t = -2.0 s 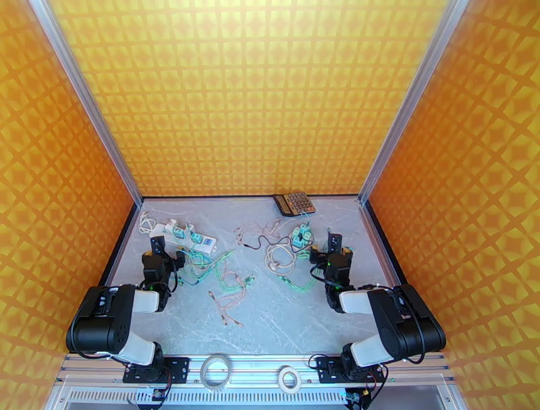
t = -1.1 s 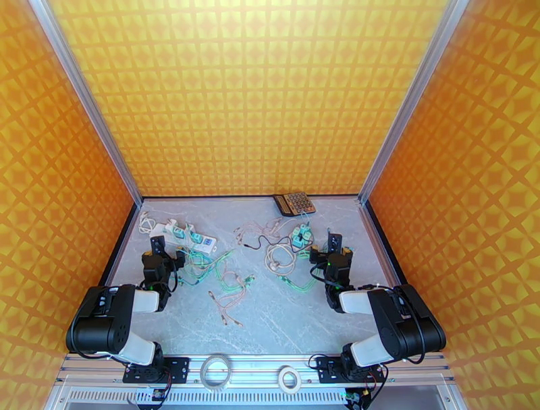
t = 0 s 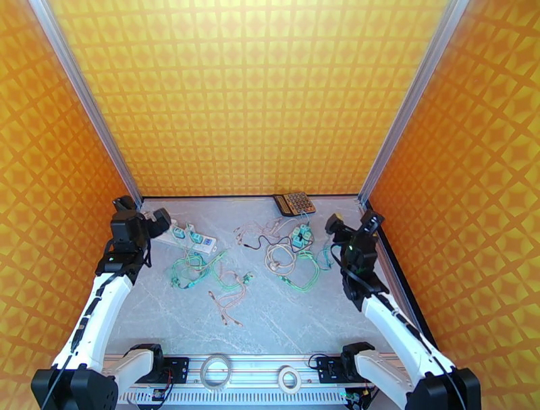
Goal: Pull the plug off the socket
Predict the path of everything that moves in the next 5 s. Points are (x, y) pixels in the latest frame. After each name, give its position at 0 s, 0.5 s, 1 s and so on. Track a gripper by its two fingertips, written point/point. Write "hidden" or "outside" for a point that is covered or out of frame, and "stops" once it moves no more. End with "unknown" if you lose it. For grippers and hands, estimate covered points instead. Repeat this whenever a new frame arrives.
round white socket: (302, 239) (302, 239) (302, 239) (294, 243) (278, 253) (278, 252) (278, 252) (279, 252) (275, 253) (271, 258) (270, 259)
teal plug with black cable: (300, 240) (300, 240) (300, 240) (292, 244) (274, 255) hidden hidden hidden hidden hidden hidden
green plug with pink cable: (296, 232) (296, 232) (296, 232) (289, 236) (273, 246) hidden hidden hidden hidden hidden hidden
teal plug with teal cable: (305, 229) (305, 229) (305, 229) (297, 233) (281, 242) (282, 243) (282, 243) (282, 242) (279, 244) (275, 248) (274, 248)
left gripper: (132, 224)/(160, 222) (168, 242)/(192, 246) (201, 253)/(223, 259) (224, 261)/(242, 272) (244, 265)/(257, 278) (266, 254)/(276, 268) (268, 251)/(278, 264) (272, 250)/(278, 260) (269, 252)/(274, 260) (265, 256)/(270, 263) (264, 256)/(269, 263)
right gripper: (331, 223)/(358, 234) (315, 226)/(333, 231) (312, 227)/(324, 237) (304, 231)/(311, 244) (289, 245)/(296, 257) (296, 245)/(305, 256) (300, 244)/(307, 256) (298, 243)/(306, 255) (293, 243)/(300, 255) (281, 251)/(288, 263) (278, 250)/(283, 262)

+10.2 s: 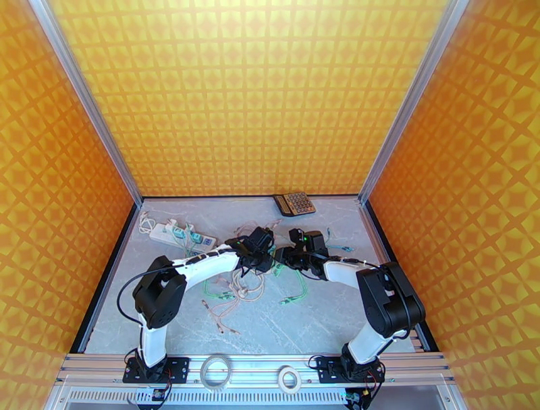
left gripper: (262, 253)/(268, 262) (263, 253)/(269, 261) (264, 253)/(270, 261) (263, 252)/(269, 260) (262, 251)/(268, 259) (259, 252)/(264, 260) (252, 262)/(258, 270) (245, 260)/(251, 266) (236, 234)/(243, 240) (232, 233)/(240, 237) (232, 238)/(245, 246)

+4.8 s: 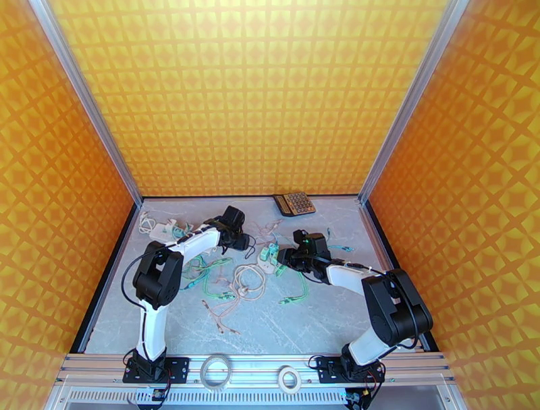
left gripper: (235, 240)/(243, 245) (232, 239)/(247, 248) (233, 243)/(248, 253) (256, 252)/(267, 266) (264, 248)/(272, 262) (267, 247)/(273, 259) (268, 249)/(273, 258) (267, 251)/(272, 260) stops
right gripper: (276, 253)/(279, 262) (280, 252)/(284, 265) (286, 253)/(291, 266) (286, 256)/(291, 268) (285, 258)/(290, 271) (284, 257)/(290, 270) (286, 252)/(291, 265) (282, 252)/(286, 264) (281, 253)/(284, 263) stops

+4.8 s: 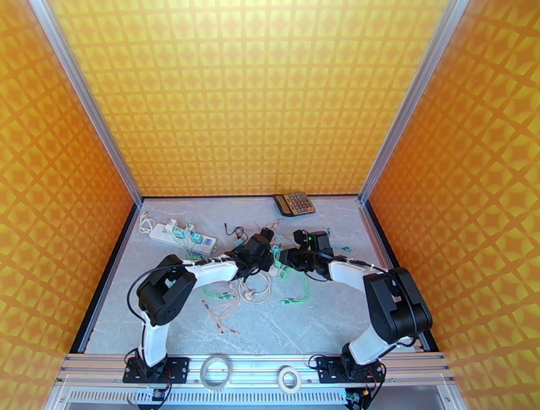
left gripper: (264, 252)/(269, 261) (264, 252)/(269, 261) (266, 253)/(271, 261) (263, 252)/(268, 261) (264, 252)/(269, 260) (266, 252)/(271, 260) (265, 251)/(270, 259) (266, 251)/(272, 259) (255, 241)/(261, 248) (248, 233)/(255, 238) (248, 229)/(259, 237)

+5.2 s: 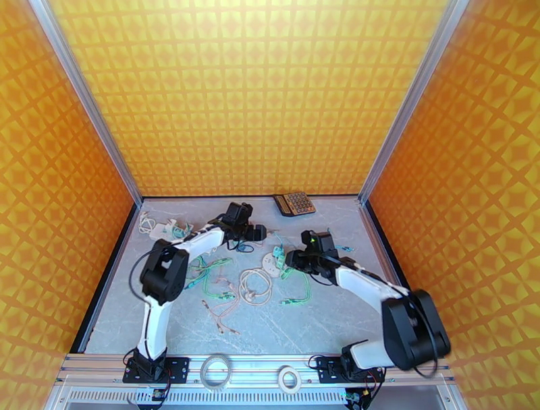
left gripper: (247, 227)/(261, 237) (240, 229)/(255, 241) (235, 238)/(250, 251) (237, 241)/(251, 254) (248, 248)/(260, 261) (260, 254)/(269, 267) (262, 254)/(270, 266) (264, 254)/(271, 266) stops
right gripper: (285, 255)/(290, 267) (279, 257)/(286, 270) (275, 255)/(279, 267) (275, 252)/(278, 263) (277, 253)/(279, 262) stops

